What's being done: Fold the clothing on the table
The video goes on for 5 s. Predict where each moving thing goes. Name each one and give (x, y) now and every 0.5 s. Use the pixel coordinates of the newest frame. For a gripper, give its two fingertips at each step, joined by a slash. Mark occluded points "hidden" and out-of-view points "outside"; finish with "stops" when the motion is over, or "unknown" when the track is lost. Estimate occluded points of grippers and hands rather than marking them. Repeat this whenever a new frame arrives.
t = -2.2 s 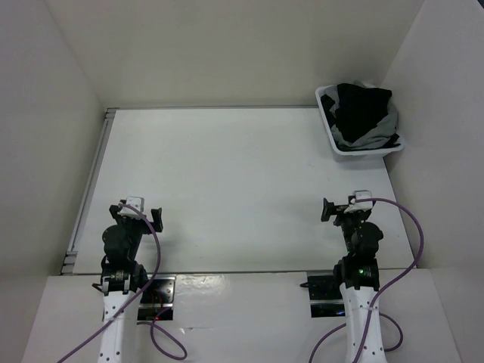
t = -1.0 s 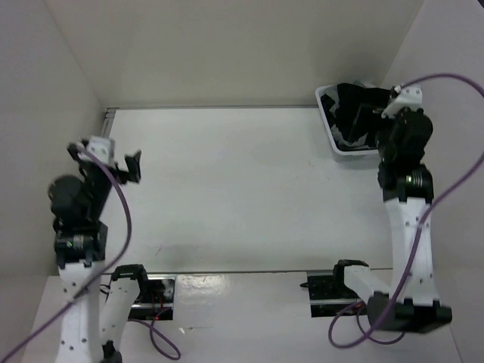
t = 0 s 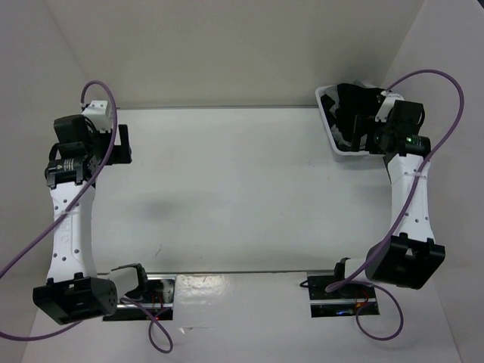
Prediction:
black garment: (361, 110) (361, 110) (361, 110) (361, 110) (358, 110) (354, 101) (349, 90) (295, 109) (252, 153) (234, 172) (234, 172)
robot's left gripper: (100, 150)/(130, 150) (97, 145)/(127, 148) (103, 168)/(132, 169) (115, 177)/(141, 176) (118, 174)/(143, 173) (121, 172)/(145, 172) (121, 170)/(145, 171) (121, 169)/(146, 171) (140, 180)/(162, 187) (171, 169)/(185, 173) (195, 164)/(204, 163)
robot's right gripper: (353, 144)/(381, 145) (357, 152)/(386, 152) (351, 154)/(379, 155) (335, 132)/(358, 133) (336, 114)/(357, 115) (350, 122)/(351, 122) (355, 95)/(355, 95) (271, 123)/(292, 105) (286, 175)/(305, 161) (281, 169)/(299, 155) (303, 165)/(324, 153)

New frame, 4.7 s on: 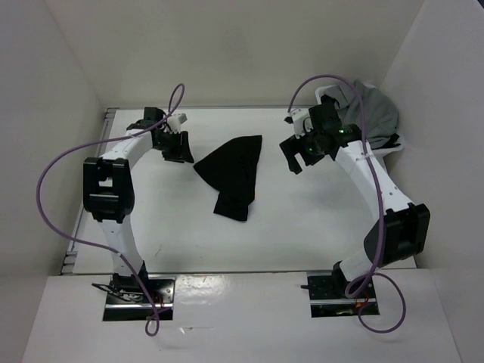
black garment: (234, 172) (234, 172) (234, 172) (234, 172) (232, 171) (230, 171) (229, 172) (229, 172) (228, 174) (231, 142) (236, 138)
robot's left gripper: (185, 162)/(194, 162) (190, 164)/(200, 164) (188, 167)/(198, 166) (198, 170)/(199, 170) (196, 161)/(196, 161) (193, 162)/(193, 162) (200, 165)/(200, 165) (203, 167)/(203, 167) (205, 168)/(205, 168) (195, 125)/(195, 125) (173, 118)/(173, 118)
robot's right gripper: (291, 168)/(311, 155) (303, 166)/(325, 154) (301, 168)/(322, 157) (301, 168)/(322, 157) (281, 150)/(298, 144) (265, 138)/(277, 135) (251, 139)/(261, 136) (251, 139)/(258, 136) (249, 140)/(249, 140) (264, 107)/(264, 107) (296, 123)/(296, 123)

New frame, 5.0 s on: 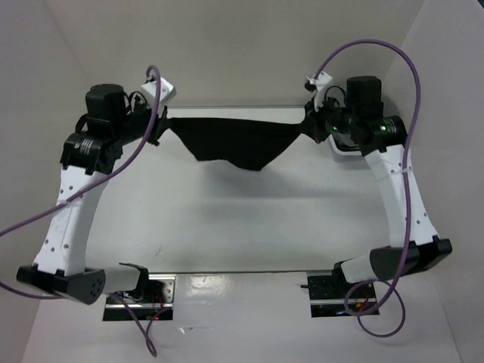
black garment: (236, 139) (240, 185) (239, 195) (238, 183) (240, 177) (240, 176) (240, 176) (240, 176) (240, 176) (244, 182) (247, 189)
robot's left gripper: (171, 122)/(171, 122) (165, 171)/(165, 171) (191, 159)/(191, 159) (205, 149)/(205, 149) (184, 130)/(204, 136) (167, 147)/(189, 155) (141, 168)/(166, 175) (107, 182)/(136, 181) stops
robot's right gripper: (298, 127)/(298, 127) (311, 152)/(311, 152) (281, 153)/(281, 153) (274, 143)/(274, 143) (267, 127)/(286, 121) (276, 152)/(297, 141) (271, 189)/(289, 176) (233, 191)/(253, 180) (226, 177)/(247, 168) (231, 192)/(252, 184) (235, 202)/(256, 194)

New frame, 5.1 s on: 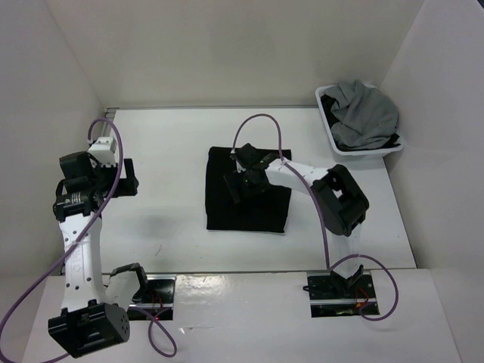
robot's left gripper: (109, 182)/(137, 182) (158, 147)/(177, 150) (197, 155)/(208, 154) (208, 151)/(216, 150) (210, 152)/(218, 151) (214, 155)/(217, 155) (212, 158)/(216, 157) (211, 158)/(214, 158) (210, 158)/(212, 158) (209, 148)/(212, 148) (208, 151)/(211, 151)
robot's right gripper: (235, 202)/(256, 193) (273, 140)/(293, 132) (287, 156)/(303, 151) (286, 159)/(301, 155) (286, 160)/(301, 156) (294, 163)/(309, 162) (292, 159)/(304, 160) (287, 153)/(297, 154) (282, 152)/(287, 152) stops

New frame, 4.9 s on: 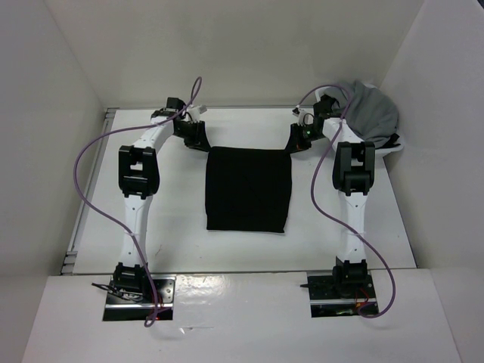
black garment: (248, 190) (248, 190) (249, 187) (251, 179) (251, 175) (254, 179) (251, 186) (252, 196) (251, 201) stops
robot's left gripper: (208, 151)/(211, 150) (212, 151)/(215, 150) (213, 148)/(213, 148) (216, 138)/(216, 138) (214, 136)/(214, 136) (206, 153)/(206, 153) (201, 163)/(201, 163) (205, 180)/(205, 180) (202, 190)/(206, 194) (197, 190)/(204, 199) (135, 173)/(160, 181)
robot's right gripper: (284, 153)/(285, 153) (284, 153)/(285, 153) (285, 153)/(285, 153) (286, 141)/(286, 141) (288, 132)/(288, 132) (296, 139)/(296, 139) (298, 152)/(298, 152) (300, 166)/(300, 166) (295, 189)/(299, 183) (293, 201)/(300, 191) (250, 210)/(258, 194)

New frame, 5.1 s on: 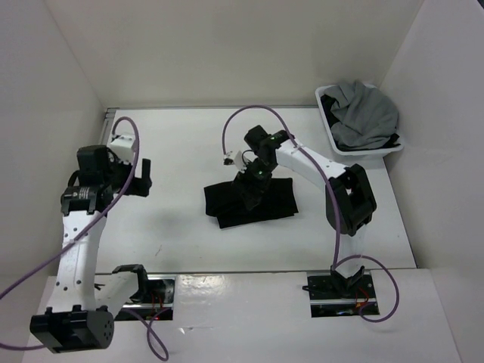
black garment: (251, 201) (251, 201) (251, 201) (251, 201) (251, 204) (250, 210) (250, 209) (250, 208) (246, 205) (237, 199) (231, 191)
robot's left gripper: (124, 177)/(151, 182) (106, 183)/(134, 183) (106, 183)/(135, 184) (106, 183)/(135, 184) (107, 183)/(135, 183) (108, 182)/(137, 183) (150, 184)/(172, 193) (135, 180)/(159, 185) (129, 181)/(154, 184) stops
robot's right gripper: (248, 208)/(256, 192) (241, 204)/(246, 188) (236, 210)/(239, 194) (235, 217)/(237, 202) (236, 239)/(235, 225) (240, 251)/(238, 236) (267, 208)/(279, 193) (266, 209)/(283, 196) (257, 209)/(275, 199) (246, 193)/(266, 185) (239, 180)/(260, 175)

